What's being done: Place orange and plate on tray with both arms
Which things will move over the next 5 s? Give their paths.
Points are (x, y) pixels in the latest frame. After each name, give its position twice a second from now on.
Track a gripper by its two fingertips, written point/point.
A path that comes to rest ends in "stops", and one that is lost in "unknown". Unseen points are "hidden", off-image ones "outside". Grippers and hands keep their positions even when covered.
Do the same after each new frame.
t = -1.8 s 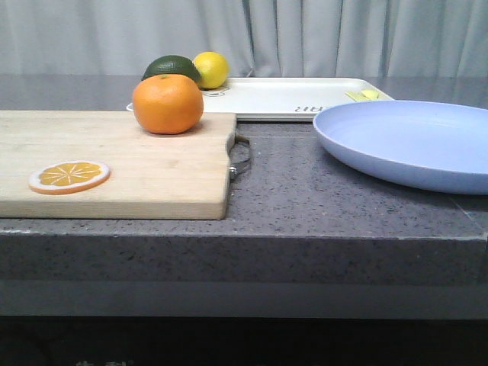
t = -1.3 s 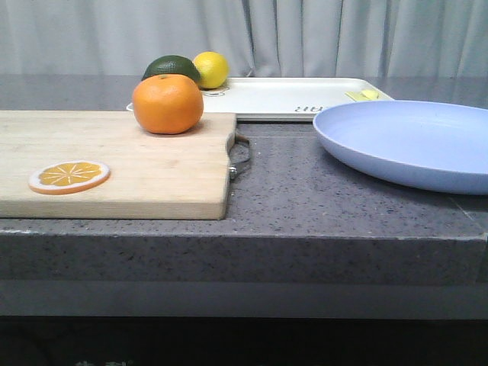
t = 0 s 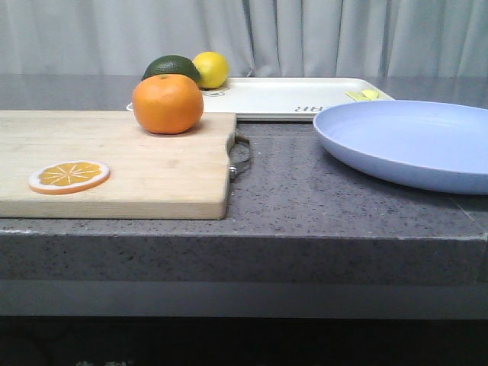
whole orange: (168, 104) (168, 104) (168, 104) (168, 104) (168, 104) (188, 91) (288, 72) (387, 84) (406, 111) (413, 120) (413, 120)
robot's left gripper: outside outside outside outside/(104, 1) (149, 63)/(199, 68) (165, 107)/(205, 113) (289, 48)/(338, 53) (399, 97)/(456, 109) (401, 112)/(469, 129) outside outside

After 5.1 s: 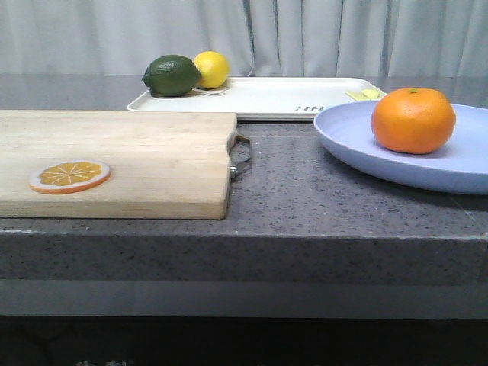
whole orange: (413, 120) (413, 120) (413, 120) (413, 120) (404, 119) (394, 116) (373, 97) (329, 54) (281, 63) (261, 70) (259, 77)
light blue plate: (433, 145) (433, 145) (433, 145) (433, 145) (426, 143) (417, 141) (397, 122) (352, 78) (296, 80) (273, 85) (271, 91)
robot's right gripper: outside outside outside outside outside outside outside (454, 69)/(459, 73) (357, 57)/(361, 60) (347, 89)/(350, 92) (338, 80)/(355, 94)

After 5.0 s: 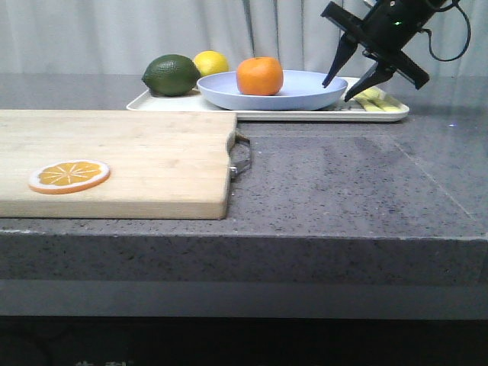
robot's right gripper: (338, 80)/(355, 94) (365, 11)/(389, 26) outside outside outside outside outside stops

